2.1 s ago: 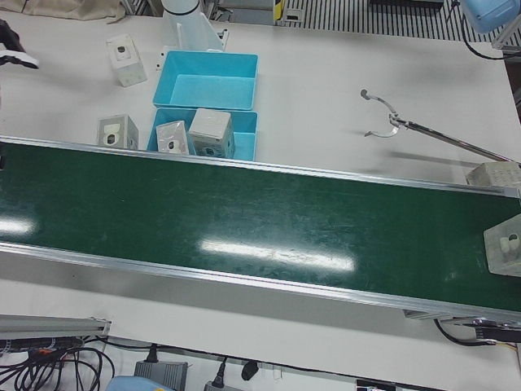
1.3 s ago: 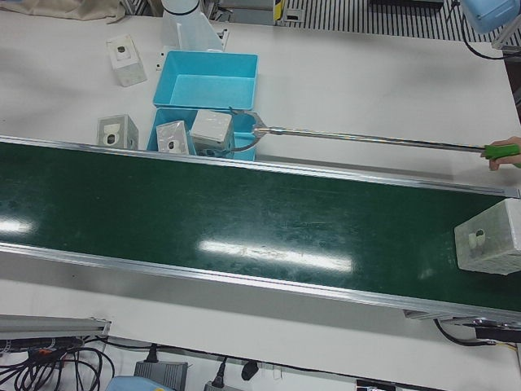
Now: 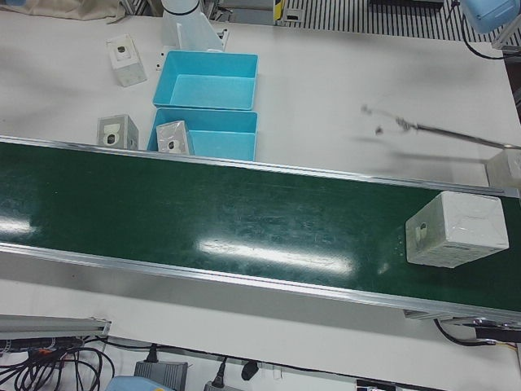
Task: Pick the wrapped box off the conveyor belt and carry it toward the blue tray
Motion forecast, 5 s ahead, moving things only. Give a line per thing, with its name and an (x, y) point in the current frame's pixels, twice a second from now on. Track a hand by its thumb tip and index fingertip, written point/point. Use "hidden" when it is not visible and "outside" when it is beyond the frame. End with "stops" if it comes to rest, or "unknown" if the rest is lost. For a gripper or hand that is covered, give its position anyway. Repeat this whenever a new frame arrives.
large plastic-wrapped white box: (457, 229) (436, 227) (415, 224) (393, 222) (372, 220) (351, 217) (330, 215) (310, 212) (288, 210) (266, 207) (245, 205)
wrapped white carton: (507, 170) (509, 177) (509, 183) (501, 183) stops
small white camera box: (126, 60) (126, 60) (126, 60) (126, 60) (125, 61) (123, 61) (115, 59) (102, 56) (212, 55) (342, 106) (463, 159)
metal grabber with green handle: (456, 135) (447, 154) (433, 157) (399, 93) (334, 76) (260, 74) (224, 70) (220, 64) (363, 56) (415, 88) (452, 123)
human hand on the right: outside outside outside (515, 94)/(518, 118) (445, 88)/(446, 110) (352, 81)/(352, 100) (312, 77)/(311, 94) (318, 74)/(316, 91) (473, 67)/(471, 88) outside outside

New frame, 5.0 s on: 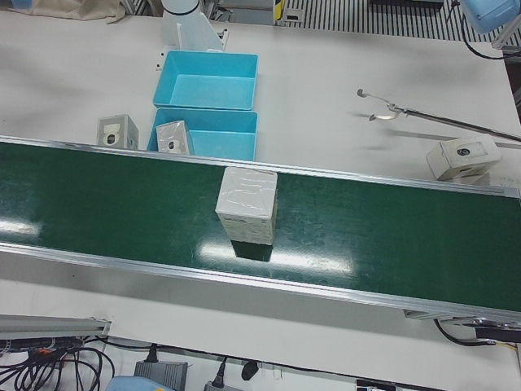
large plastic-wrapped white box: (247, 205) (226, 203) (205, 200) (187, 198) (167, 196) (148, 194) (129, 192) (111, 189) (93, 187) (74, 185) (57, 183)
small white camera box: (463, 158) (466, 164) (468, 171) stops
metal grabber with green handle: (452, 122) (448, 131) (444, 140) stops

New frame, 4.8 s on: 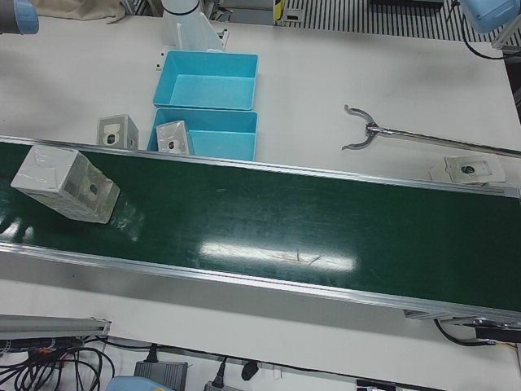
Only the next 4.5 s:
large plastic-wrapped white box: (65, 184) (48, 182) (33, 180) (23, 178) (12, 177) (29, 141) (47, 104) (73, 79) (117, 81) (161, 84)
left robot hand: outside outside outside outside outside outside outside (60, 48)/(51, 98) (110, 44)/(106, 85) (160, 40)/(161, 72)

